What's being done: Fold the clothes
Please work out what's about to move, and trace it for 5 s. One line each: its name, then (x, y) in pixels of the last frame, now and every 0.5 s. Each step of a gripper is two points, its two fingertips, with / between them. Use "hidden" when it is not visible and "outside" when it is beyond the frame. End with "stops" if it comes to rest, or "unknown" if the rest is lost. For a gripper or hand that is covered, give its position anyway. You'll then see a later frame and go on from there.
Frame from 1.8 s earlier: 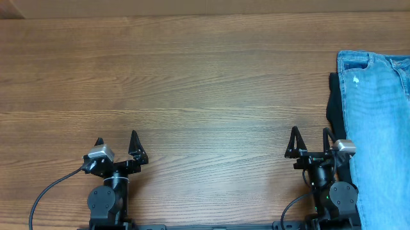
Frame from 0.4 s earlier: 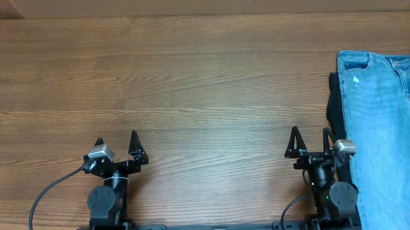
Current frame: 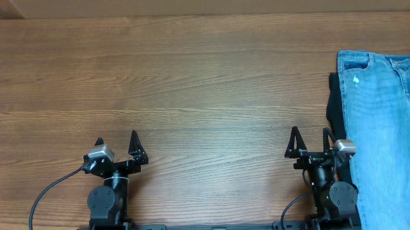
robot's right gripper: (294, 128)/(324, 128) (294, 128)/(324, 128) (294, 128)/(324, 128) (318, 112)/(355, 113) (308, 67)/(344, 73) (321, 68)/(356, 76) (329, 61)/(362, 70) (344, 58)/(371, 68) (343, 49)/(367, 54) (330, 54)/(351, 57) (335, 60)/(351, 63)

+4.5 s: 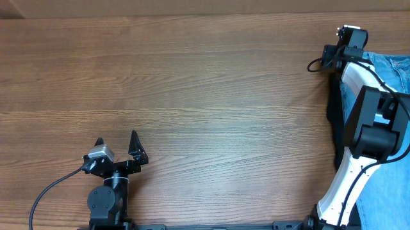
light blue jeans: (381, 138) (374, 136) (368, 133) (362, 131) (311, 128) (261, 126) (240, 125) stops
robot's left gripper: (101, 139)/(132, 131) (101, 139)/(132, 131) (101, 139)/(132, 131) (101, 139)/(132, 131) (101, 139)/(132, 131) (101, 138)/(132, 131) (98, 138)/(129, 130) (85, 48)/(127, 46) (137, 39)/(161, 40) (147, 46)/(163, 46) (151, 56)/(162, 56)
robot's right gripper: (330, 54)/(351, 57) (335, 60)/(351, 63) (356, 43)/(357, 43) outside (127, 48)/(130, 46) (215, 22)/(252, 17) (295, 43)/(332, 52) (295, 49)/(332, 57) stops

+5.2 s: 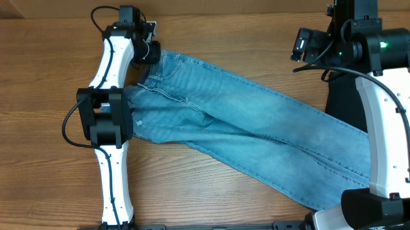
light blue jeans: (240, 125) (209, 118) (177, 111) (172, 112) (172, 112) (172, 112) (172, 109) (172, 106) (172, 105) (175, 102) (179, 99)
robot's left gripper: (154, 57)/(159, 57) (151, 19)/(151, 19) (67, 43)/(68, 43) (42, 48)/(61, 36) (100, 59)/(100, 59) (118, 72)/(118, 72) (118, 70)/(118, 70) (113, 53)/(113, 53) (106, 64)/(107, 64) (109, 74)/(111, 73) (106, 70)/(108, 69)
robot's right gripper: (295, 48)/(332, 57) (295, 48)/(332, 57) (295, 48)/(332, 57) (295, 35)/(331, 44) (287, 84)/(287, 84) (277, 98)/(278, 98) (275, 80)/(275, 80) (279, 55)/(279, 55) (290, 102)/(290, 102) (279, 143)/(279, 143) (284, 111)/(284, 111)

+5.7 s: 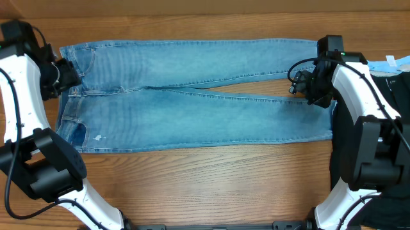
light blue jeans: (181, 97) (181, 97) (180, 97) (179, 98) (177, 98) (177, 98) (177, 98) (177, 98) (172, 100) (166, 102) (162, 104)
robot's left gripper: (61, 92)/(80, 83) (69, 105)/(85, 94) (73, 106)/(86, 97) (69, 113)/(84, 104) (60, 122)/(77, 113) (63, 118)/(75, 112) (65, 118)/(83, 110) (71, 120)/(81, 115) (53, 121)/(54, 120) (53, 120)/(53, 120) (46, 121)/(46, 121)
robot's right gripper: (292, 92)/(312, 101) (293, 81)/(310, 86) (294, 82)/(310, 88) (294, 82)/(310, 88) (294, 83)/(310, 88) (294, 83)/(310, 89) (293, 84)/(310, 90) (293, 84)/(310, 90) (294, 83)/(309, 88) (294, 54)/(294, 54) (293, 66)/(293, 66)

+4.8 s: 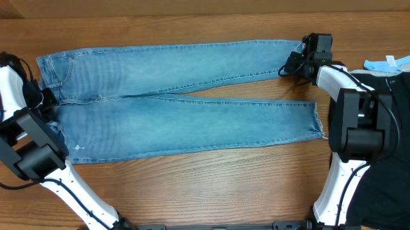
robot's left gripper: (53, 120)/(53, 120) (34, 127)/(58, 111) (59, 113)/(59, 113) (54, 100)/(56, 99) (61, 87)/(61, 87) (49, 110)/(49, 109) (51, 116)/(51, 116) (72, 146)/(88, 128) (77, 144)/(94, 124) (77, 145)/(95, 124) (36, 164)/(46, 141)
robot's right gripper: (292, 65)/(292, 65) (290, 61)/(298, 64) (301, 95)/(302, 96) (297, 80)/(297, 80) (289, 67)/(289, 67) (302, 89)/(302, 89) (315, 105)/(315, 105) (302, 144)/(316, 154) (304, 142)/(311, 153) (307, 144)/(309, 148) (307, 145)/(308, 146)

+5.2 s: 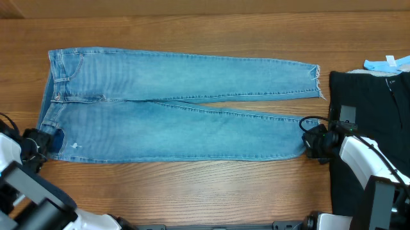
light blue jeans: (167, 107) (168, 104) (170, 100) (179, 82) (175, 73) (174, 72) (173, 68) (174, 65) stops
robot's left gripper: (41, 162)/(50, 142) (52, 157)/(53, 155) (51, 141)/(51, 141) (38, 83)/(38, 82) (50, 61)/(50, 61) (56, 55)/(56, 55) (59, 57)/(60, 57) (52, 35)/(52, 35) (62, 39)/(62, 39) (61, 45)/(61, 45) (63, 48)/(63, 48)
robot's right gripper: (307, 144)/(308, 145) (307, 144)/(308, 144) (318, 126)/(319, 126) (330, 83)/(330, 83) (326, 81)/(326, 81) (331, 78)/(331, 78) (330, 76)/(330, 77) (327, 72)/(327, 72) (320, 91)/(320, 91) (320, 88)/(320, 88) (324, 81)/(324, 81)

